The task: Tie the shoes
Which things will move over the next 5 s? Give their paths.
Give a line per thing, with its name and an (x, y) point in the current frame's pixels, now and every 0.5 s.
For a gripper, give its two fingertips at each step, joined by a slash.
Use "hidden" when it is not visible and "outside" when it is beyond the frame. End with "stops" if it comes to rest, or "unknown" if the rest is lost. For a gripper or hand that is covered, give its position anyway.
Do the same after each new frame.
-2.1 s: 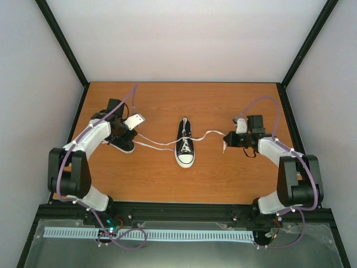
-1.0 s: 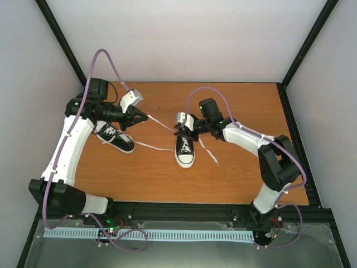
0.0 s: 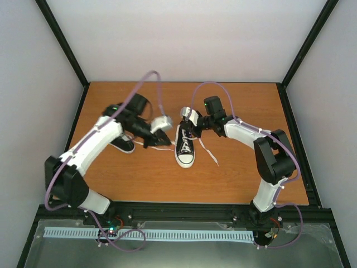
robot's left gripper: (170, 143)/(170, 144) (170, 136)/(169, 142) (177, 123)/(178, 131) (180, 126)/(180, 129) (181, 128)/(181, 128) (181, 124)/(181, 124) (181, 123)/(181, 123) (180, 123)/(181, 130) (182, 131)/(182, 136) (183, 132)/(183, 132) (180, 130)/(180, 131)
robot's right gripper: (179, 127)/(179, 127) (180, 128)/(180, 128) (180, 129)/(180, 128) (180, 129)/(180, 128) (184, 134)/(185, 127) (181, 137)/(185, 126) (181, 131)/(182, 129) (182, 134)/(182, 134) (182, 134)/(182, 134) (183, 137)/(184, 130) (205, 136)/(213, 131)

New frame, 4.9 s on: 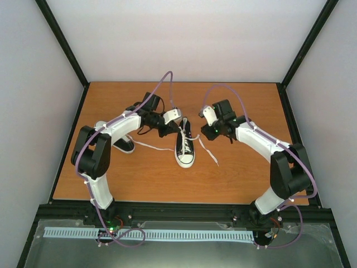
white shoelace: (190, 143) (190, 143) (187, 141) (186, 136) (185, 137) stops
robot's left gripper: (180, 131)/(180, 131) (180, 132)/(180, 132) (180, 134)/(180, 134) (180, 134)/(180, 134) (180, 134)/(180, 134) (180, 134)/(180, 134) (180, 134)/(180, 135) (180, 134)/(180, 134) (180, 134)/(180, 134) (179, 130)/(180, 137) (177, 123)/(177, 132)
robot's right gripper: (202, 132)/(209, 126) (208, 159)/(214, 156) (198, 143)/(198, 143) (183, 110)/(183, 111) (174, 116)/(179, 117) (178, 123)/(185, 123) (179, 123)/(186, 123) (184, 131)/(187, 126) (181, 137)/(182, 131) (181, 134)/(181, 134) (182, 135)/(182, 135)

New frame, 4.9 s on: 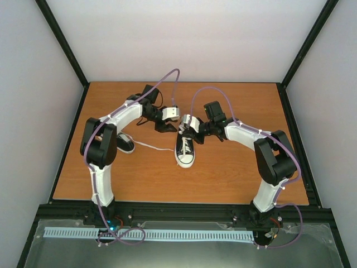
white shoelace: (184, 138) (184, 138) (184, 138) (184, 138) (182, 140) (185, 143) (188, 145) stops
robot's left gripper: (177, 122)/(177, 132) (180, 125)/(180, 134) (182, 123)/(182, 129) (178, 128)/(178, 128) (171, 140)/(171, 140) (187, 148)/(186, 148) (198, 148)/(198, 149) (203, 148)/(201, 157) (173, 134)/(173, 141) stops
robot's right gripper: (182, 135)/(182, 135) (182, 136)/(182, 135) (182, 136)/(182, 136) (182, 136)/(182, 135) (183, 134)/(183, 134) (183, 133)/(183, 133) (184, 133)/(184, 133) (184, 133)/(184, 132) (181, 133)/(181, 133) (177, 136)/(180, 130) (188, 138)/(192, 130)

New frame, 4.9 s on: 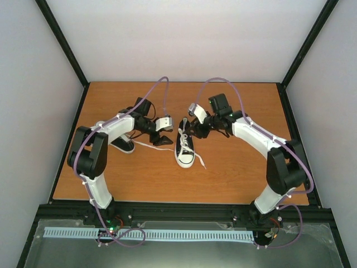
robot's left gripper: (172, 131)/(173, 143) (178, 130)/(178, 142) (181, 131)/(181, 141) (184, 132)/(184, 139) (185, 137)/(185, 137) (182, 138)/(182, 141) (180, 132)/(179, 142) (182, 131)/(182, 142) (183, 138)/(183, 138) (182, 140)/(182, 140) (181, 140)/(181, 141)
robot's right gripper: (186, 132)/(191, 125) (185, 150)/(187, 144) (185, 150)/(186, 147) (186, 146)/(186, 146) (190, 141)/(190, 141) (191, 138)/(191, 138) (188, 141)/(188, 141) (188, 142)/(188, 142) (190, 144)/(190, 143) (189, 145)/(191, 144) (188, 136)/(192, 132)

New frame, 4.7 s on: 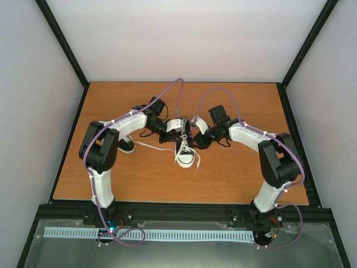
robot's left gripper: (182, 141)/(182, 141) (181, 140)/(181, 140) (181, 139)/(181, 140) (180, 138)/(180, 139) (178, 133)/(178, 142) (183, 135)/(181, 145) (183, 141)/(183, 142) stops
robot's right gripper: (189, 145)/(193, 141) (184, 132)/(188, 127) (184, 138)/(187, 134) (186, 137)/(186, 137) (186, 137)/(186, 137) (186, 137)/(186, 137) (186, 137)/(186, 137) (188, 140)/(188, 139) (187, 148)/(190, 144) (187, 148)/(188, 144) (189, 147)/(189, 147)

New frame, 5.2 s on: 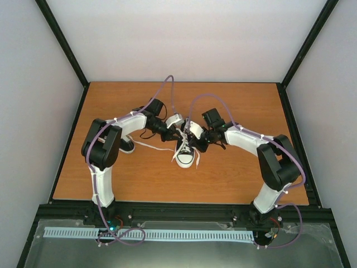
robot's left gripper: (182, 138)/(182, 139) (181, 138)/(181, 138) (181, 137)/(181, 137) (181, 137)/(181, 137) (181, 137)/(181, 137) (180, 136)/(181, 140) (180, 132)/(180, 145) (184, 133)/(184, 144) (186, 134)/(187, 139) (187, 137)/(187, 137) (183, 131)/(184, 138)
robot's right gripper: (189, 145)/(189, 145) (194, 142)/(194, 141) (194, 144)/(197, 139) (184, 136)/(187, 130) (184, 136)/(185, 132) (185, 135)/(185, 135) (186, 136)/(186, 136) stops

